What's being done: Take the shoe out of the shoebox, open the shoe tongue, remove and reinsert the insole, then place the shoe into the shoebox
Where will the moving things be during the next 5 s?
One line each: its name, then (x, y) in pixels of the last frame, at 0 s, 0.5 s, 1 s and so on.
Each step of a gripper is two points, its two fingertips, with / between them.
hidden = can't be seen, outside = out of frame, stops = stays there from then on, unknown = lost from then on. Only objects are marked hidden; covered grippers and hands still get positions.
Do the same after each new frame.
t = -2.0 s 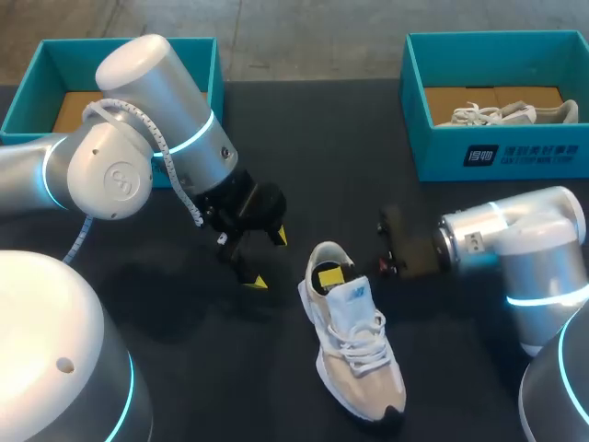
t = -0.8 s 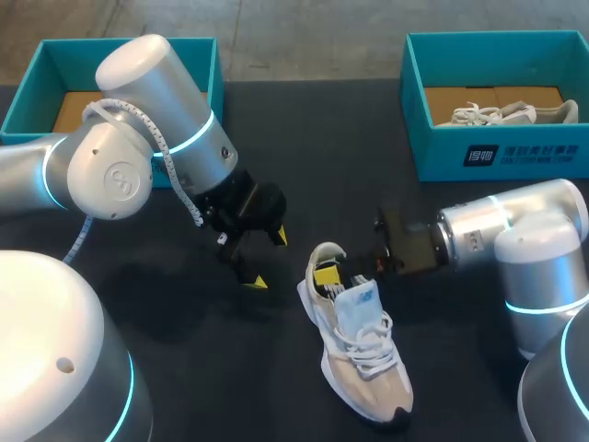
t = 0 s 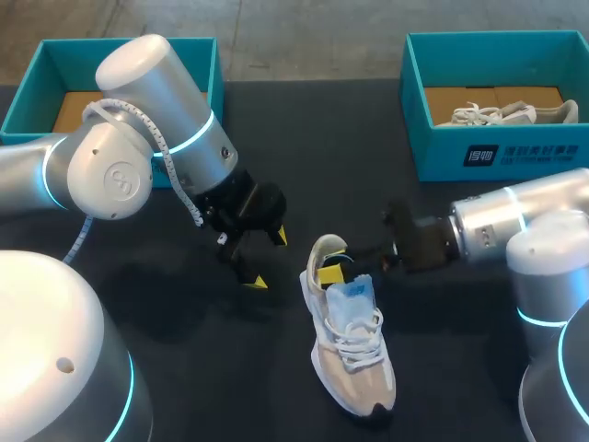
robot's left gripper: (280, 247)/(263, 285) (280, 247)/(263, 285) (280, 247)/(263, 285) (280, 247)/(263, 285) (280, 247)/(263, 285) (262, 235)/(251, 274) (231, 230)/(222, 269) (220, 229)/(211, 269) (221, 229)/(212, 269) (221, 230)/(211, 270) (207, 229)/(185, 269)
robot's right gripper: (320, 278)/(326, 265) (320, 274)/(329, 257) (326, 262)/(342, 244) (333, 269)/(351, 257) (344, 259)/(344, 259) (328, 258)/(328, 258) (313, 259)/(323, 255) (301, 263)/(331, 254) (315, 247)/(323, 244) (324, 253)/(324, 253) (323, 251)/(323, 251)

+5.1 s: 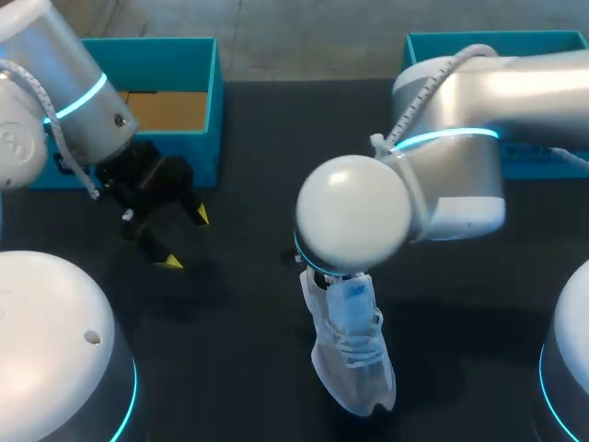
robot's left gripper: (201, 226)/(179, 265) (187, 220)/(164, 259) (182, 221)/(158, 260) stops
robot's right gripper: (323, 250)/(323, 250) (333, 259)/(333, 259) (335, 264)/(335, 264) (339, 274)/(339, 274) (338, 272)/(338, 272) (343, 278)/(343, 278) (335, 281)/(335, 281) (324, 290)/(324, 290) (331, 281)/(331, 281) (331, 274)/(331, 274) (338, 282)/(339, 282)

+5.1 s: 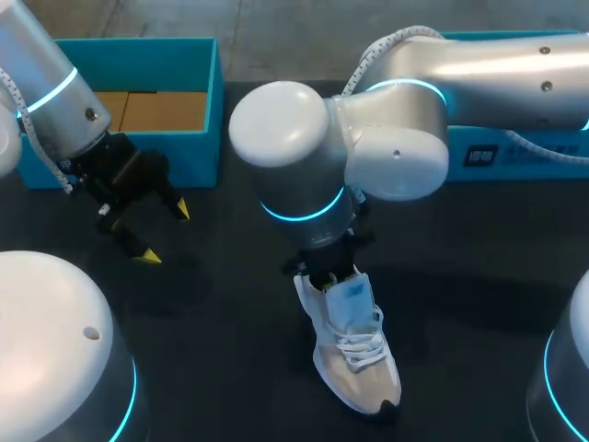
robot's right gripper: (335, 284)/(342, 282) (318, 293)/(361, 278) (319, 305)/(368, 288) (321, 311)/(371, 293) (323, 320)/(377, 301) (340, 333)/(375, 320) (347, 320)/(365, 312) (342, 307)/(359, 300) (339, 305)/(355, 299) (335, 305)/(350, 299) (313, 299)/(347, 269)

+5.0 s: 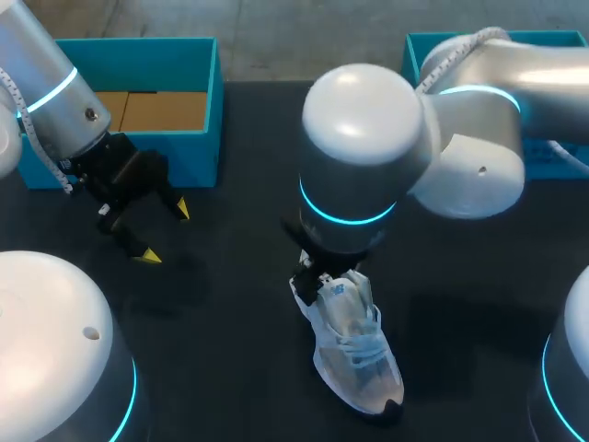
beige and white sneaker: (349, 330) (349, 330) (349, 330) (349, 330) (349, 330) (349, 330) (349, 330) (348, 328) (348, 316) (353, 288) (364, 254)
black insole: (347, 330) (347, 330) (347, 330) (347, 330) (347, 330) (347, 330) (347, 330) (347, 328) (346, 316) (351, 288) (363, 254)
robot's right gripper: (313, 299)/(347, 269) (306, 293)/(326, 244) (318, 281)/(320, 232) (307, 276)/(299, 228) (314, 268)/(297, 223) (315, 269)/(296, 228) (318, 268)/(299, 229) (314, 266)/(305, 247) (311, 254)/(309, 247) (326, 198)/(323, 191) (332, 184)/(330, 177)

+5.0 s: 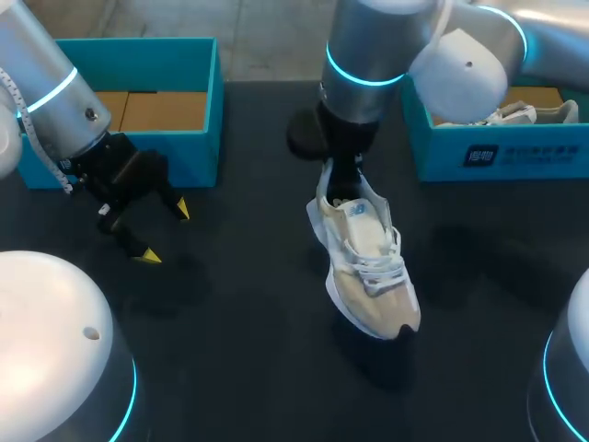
beige and white sneaker: (364, 254) (379, 220) (411, 168) (441, 108) (441, 97) (456, 61) (468, 29) (476, 19) (481, 15) (474, 7) (478, 1)
black insole: (363, 254) (377, 220) (410, 168) (439, 108) (439, 97) hidden hidden hidden hidden hidden hidden
robot's left gripper: (182, 221)/(158, 260) (177, 213)/(159, 252) (149, 202)/(143, 240) (87, 170)/(100, 192) (80, 166)/(104, 176) (33, 138)/(73, 132) outside/(48, 115) (0, 126)/(49, 114) (0, 126)/(49, 114) outside/(47, 113) outside/(48, 113)
robot's right gripper: (332, 184)/(330, 177) (347, 153)/(344, 146) (380, 106)/(377, 99) (414, 50)/(412, 43) (412, 42)/(410, 36) (443, 8)/(442, 2) outside outside outside outside (551, 0)/outside

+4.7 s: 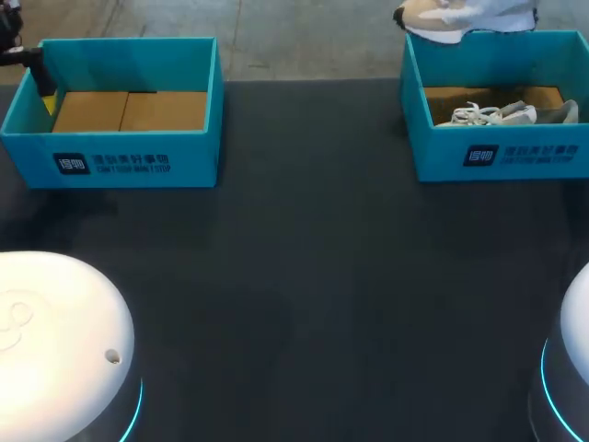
beige and white sneaker: (470, 2) (482, 1) (491, 5) (493, 16) (494, 28) (497, 39) (500, 49) (499, 55) (497, 63) (494, 70) (492, 77)
robot's right gripper: outside (553, 1)/(560, 1) (555, 11)/(562, 11) (556, 36)/(563, 35) (555, 40)/(562, 39) (556, 46)/(563, 45) (561, 52)/(568, 51) (559, 60)/(566, 59) (560, 63)/(568, 62) (554, 70)/(561, 69) (551, 80)/(558, 79)

